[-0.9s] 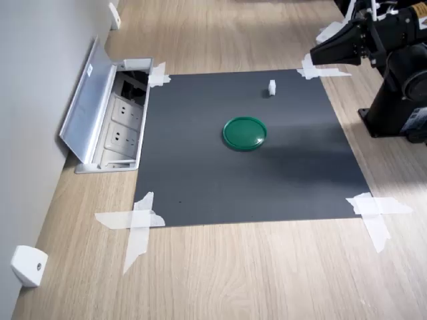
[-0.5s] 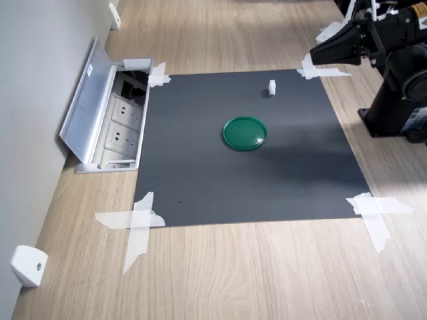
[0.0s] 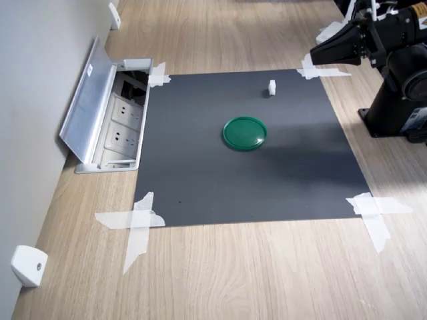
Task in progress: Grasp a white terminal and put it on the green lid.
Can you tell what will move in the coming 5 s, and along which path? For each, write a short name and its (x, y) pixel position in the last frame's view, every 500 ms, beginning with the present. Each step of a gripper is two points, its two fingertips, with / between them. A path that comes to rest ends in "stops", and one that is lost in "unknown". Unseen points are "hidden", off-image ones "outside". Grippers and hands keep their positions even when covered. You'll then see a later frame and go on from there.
black robot gripper: (311, 54)/(312, 61) (306, 51)/(308, 57) (283, 35)/(286, 41) (271, 27)/(276, 36) (276, 28)/(282, 41) (279, 23)/(287, 38) (279, 9)/(289, 26) (268, 20)/(276, 36) (274, 54)/(284, 69) (274, 65)/(282, 79) (270, 72)/(278, 87)

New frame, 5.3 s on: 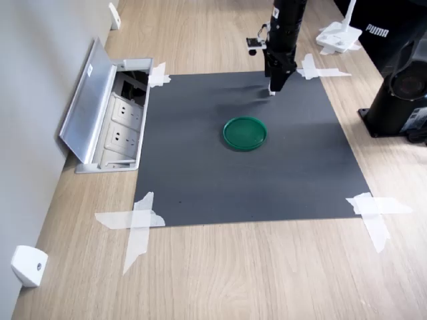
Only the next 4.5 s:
white terminal block: (272, 87) hidden hidden hidden (247, 92) (246, 110) (245, 123) stops
black robot gripper: (268, 77)/(276, 91) (266, 82)/(273, 95) (266, 83)/(273, 96) (268, 85)/(273, 93) (248, 84)/(257, 93) (238, 110)/(251, 120) (233, 113)/(250, 125) (226, 98)/(248, 116) outside outside

